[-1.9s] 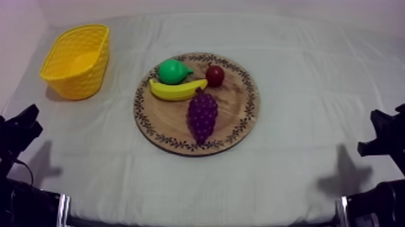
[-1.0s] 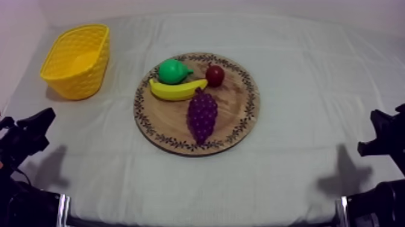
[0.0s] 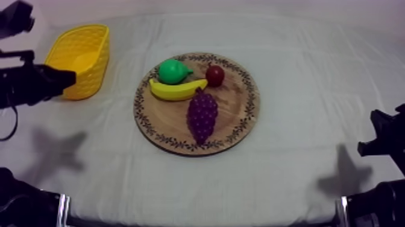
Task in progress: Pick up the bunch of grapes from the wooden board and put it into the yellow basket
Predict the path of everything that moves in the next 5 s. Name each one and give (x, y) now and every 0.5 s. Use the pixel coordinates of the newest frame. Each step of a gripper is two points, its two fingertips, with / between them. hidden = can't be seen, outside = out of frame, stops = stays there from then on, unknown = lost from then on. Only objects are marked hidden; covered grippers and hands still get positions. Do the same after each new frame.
robot's left gripper: (73, 85)/(73, 85) (107, 60)/(107, 60) (158, 72)/(158, 72) (199, 87)/(199, 87) (194, 93)/(211, 98) (182, 84)/(221, 96) (181, 89)/(218, 99) (184, 100)/(220, 112) (183, 106)/(219, 117) (186, 108)/(220, 119) (188, 111)/(217, 120)

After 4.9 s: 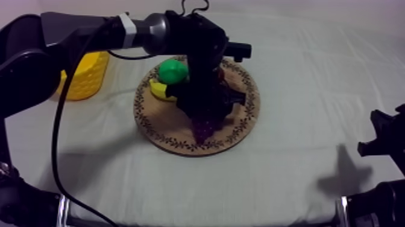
purple bunch of grapes: (204, 117) (206, 113) (204, 80) (194, 51) (159, 29) (100, 13) (58, 20) (67, 40) (74, 53) (82, 56) (90, 60)
robot's left gripper: (188, 111)/(217, 120) (189, 106)/(218, 115) (186, 74)/(219, 82) (177, 43)/(214, 48) (143, 28)/(176, 30) (85, 18)/(113, 15) (46, 24)/(72, 18) (54, 46)/(79, 41) (66, 60)/(89, 56) (65, 58)/(93, 54) (59, 55)/(92, 49)

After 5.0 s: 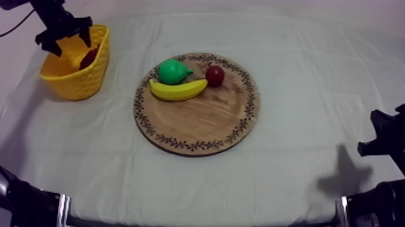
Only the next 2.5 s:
robot's left gripper: (59, 55)/(92, 49) (48, 45)/(74, 40) (41, 60)/(50, 59) (38, 93)/(38, 93) (48, 122)/(48, 122) (43, 117)/(43, 117)

